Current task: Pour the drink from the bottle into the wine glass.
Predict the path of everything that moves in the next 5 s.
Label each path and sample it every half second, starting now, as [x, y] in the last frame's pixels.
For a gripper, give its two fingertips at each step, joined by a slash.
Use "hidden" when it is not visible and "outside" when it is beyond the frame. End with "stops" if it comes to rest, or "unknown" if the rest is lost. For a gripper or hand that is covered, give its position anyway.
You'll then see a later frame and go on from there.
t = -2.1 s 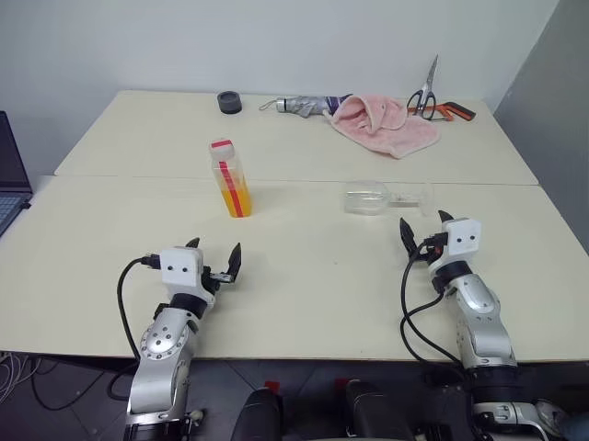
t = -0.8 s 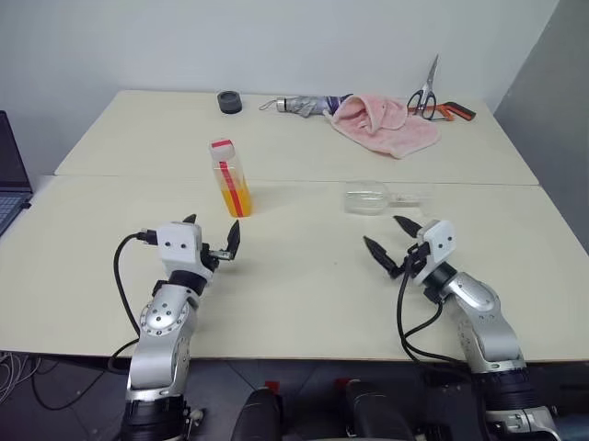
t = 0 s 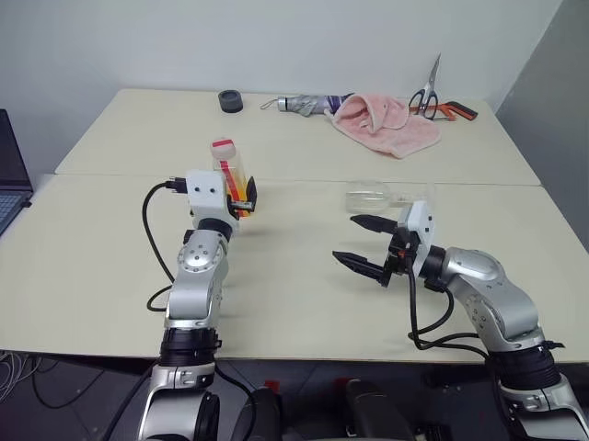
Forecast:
clear bottle of orange drink: [232, 181] [232, 181] [232, 181] [232, 181] [232, 181] [234, 182] [248, 190] [292, 207] [317, 220] [325, 229] [333, 237]
white bottle cap with red stripe: [223, 148] [223, 148] [223, 148] [223, 148] [223, 148] [225, 149] [241, 157] [292, 178] [321, 193] [329, 201] [336, 209]
left gripper: [213, 173]/[252, 175] [211, 163]/[251, 165] [212, 158]/[251, 161] [212, 154]/[251, 156] [213, 153]/[249, 155] [221, 157]/[244, 158] [238, 164]/[260, 167] [293, 183]/[311, 193] [326, 198]/[339, 214] [337, 208]/[347, 226] [348, 217]/[354, 237]
right gripper: [332, 252]/[350, 218] [325, 237]/[343, 200] [322, 235]/[339, 197] [320, 232]/[338, 195] [320, 232]/[338, 195] [320, 232]/[338, 195] [321, 232]/[340, 197] [334, 238]/[357, 203] [336, 234]/[361, 200] [328, 228]/[354, 194] [321, 222]/[348, 189]

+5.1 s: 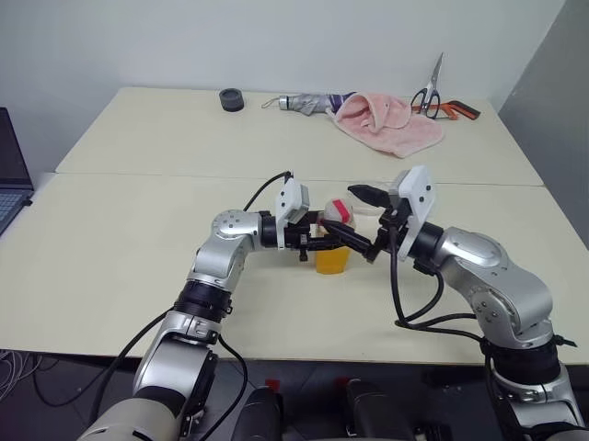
right gripper: [319, 220]/[347, 187] [326, 219]/[336, 198] [326, 222]/[340, 196] [318, 218]/[346, 191] [321, 218]/[341, 195] [333, 220]/[346, 194] [335, 213]/[356, 185] [317, 204]/[344, 184] [321, 209]/[332, 190] [328, 222]/[341, 192] [322, 218]/[347, 183]

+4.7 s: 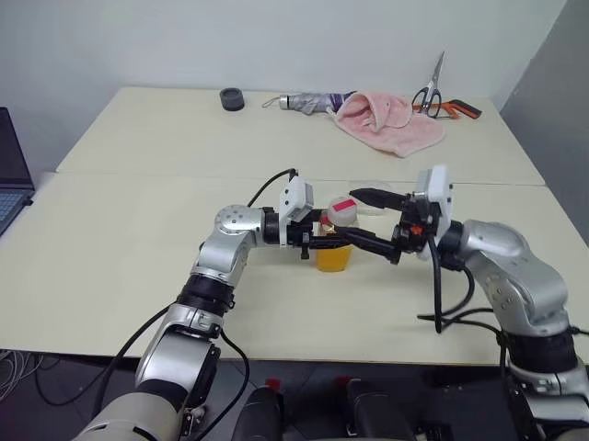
right gripper: [332, 228]/[349, 192] [320, 214]/[348, 180] [327, 211]/[356, 178] [333, 213]/[361, 180] [336, 215]/[364, 182] [343, 219]/[370, 189] [321, 218]/[352, 188] [317, 215]/[341, 189] [323, 218]/[332, 193] [324, 220]/[334, 189] [323, 213]/[351, 178]

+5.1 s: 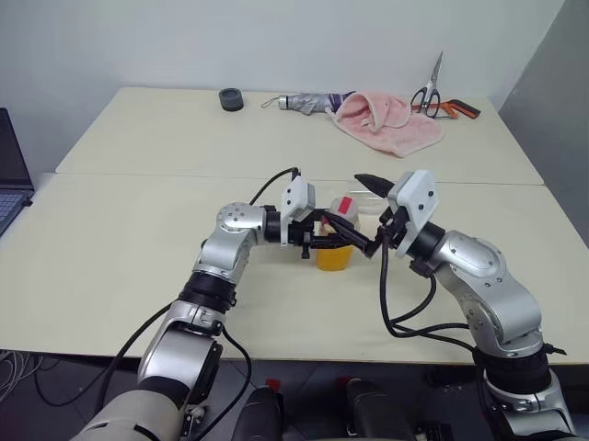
right gripper: [323, 211]/[354, 175] [329, 214]/[360, 180] [335, 216]/[366, 185] [350, 218]/[382, 186] [336, 222]/[367, 187] [329, 217]/[359, 181] [329, 212]/[361, 179] [331, 215]/[364, 182] [331, 220]/[361, 187] [327, 223]/[353, 192] [327, 215]/[346, 191]

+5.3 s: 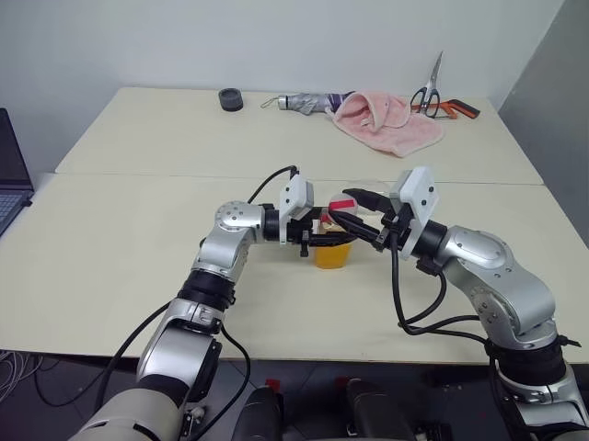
clear bottle of orange drink: [335, 234] [335, 234] [334, 233] [328, 227] [268, 201] [195, 185] [177, 185] [176, 186] [176, 186] [169, 189] [167, 190]
white bottle cap with red stripe: [342, 208] [345, 200] [414, 225] [455, 255] hidden hidden [465, 269] [465, 269] hidden hidden hidden
left gripper: [352, 215]/[358, 237] [352, 215]/[358, 236] [350, 214]/[357, 235] [342, 208]/[350, 228] [271, 179]/[286, 191] [188, 161]/[209, 167] [162, 164]/[196, 168] [146, 185]/[187, 189] [139, 222]/[185, 229] [238, 216]/[267, 243] [284, 218]/[305, 254]
right gripper: [328, 210]/[342, 191] [331, 202]/[345, 184] [399, 224]/[416, 211] [432, 253]/[460, 241] [365, 249]/[390, 219] [282, 244]/[300, 205] [262, 242]/[280, 202] [279, 247]/[298, 207] [334, 238]/[362, 202] [374, 224]/[389, 192] [392, 210]/[401, 180]

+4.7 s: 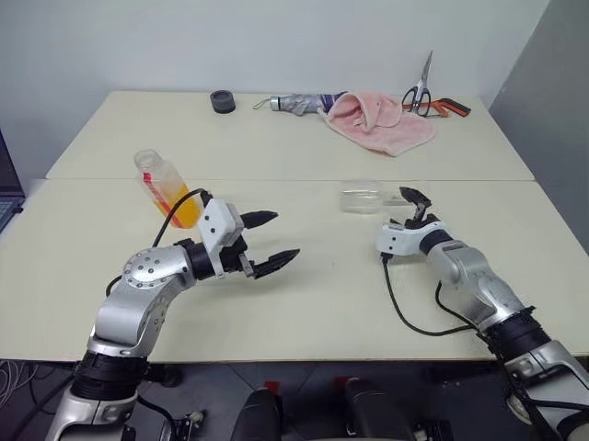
clear wine glass: [380, 197] [380, 197] [375, 194] [348, 191] [323, 189] [303, 188] [303, 188] [303, 188] [305, 189] stops
left gripper: [278, 214]/[300, 249] [288, 220]/[308, 257] [288, 210]/[310, 245] [267, 203]/[292, 236] [246, 194]/[272, 226] [230, 184]/[258, 216] [218, 200]/[248, 227] [205, 217]/[239, 237] [176, 232]/[215, 243] [136, 214]/[179, 220] [142, 193]/[182, 198]
right gripper: [390, 219]/[399, 187] [394, 204]/[401, 175] [391, 195]/[393, 185] [358, 200]/[362, 193] [324, 207]/[329, 201] [295, 220]/[307, 215] [305, 242]/[318, 225] [314, 263]/[329, 235] [318, 282]/[332, 243] [314, 275]/[327, 233] [309, 269]/[323, 226]

